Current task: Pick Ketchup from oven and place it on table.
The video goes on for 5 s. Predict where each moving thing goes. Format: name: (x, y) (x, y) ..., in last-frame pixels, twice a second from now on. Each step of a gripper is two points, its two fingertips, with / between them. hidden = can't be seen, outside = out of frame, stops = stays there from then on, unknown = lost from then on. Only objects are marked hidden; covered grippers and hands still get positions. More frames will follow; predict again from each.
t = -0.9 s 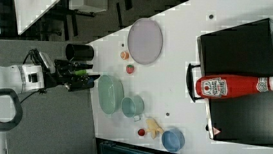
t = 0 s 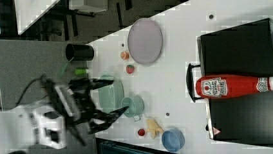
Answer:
red plush ketchup bottle: (234, 86) (234, 86) (234, 86) (233, 88) (206, 85) (149, 77) (115, 73) (148, 78) (166, 82) (168, 86) (169, 87)
black robot gripper: (114, 81)/(129, 107) (167, 79)/(182, 107) (214, 76)/(221, 105) (220, 78)/(218, 103) (193, 77)/(194, 97) (141, 74)/(146, 86) (109, 72)/(116, 80) (141, 77)/(149, 85) (150, 75)/(158, 86) (134, 68)/(144, 82) (119, 68)/(129, 84)

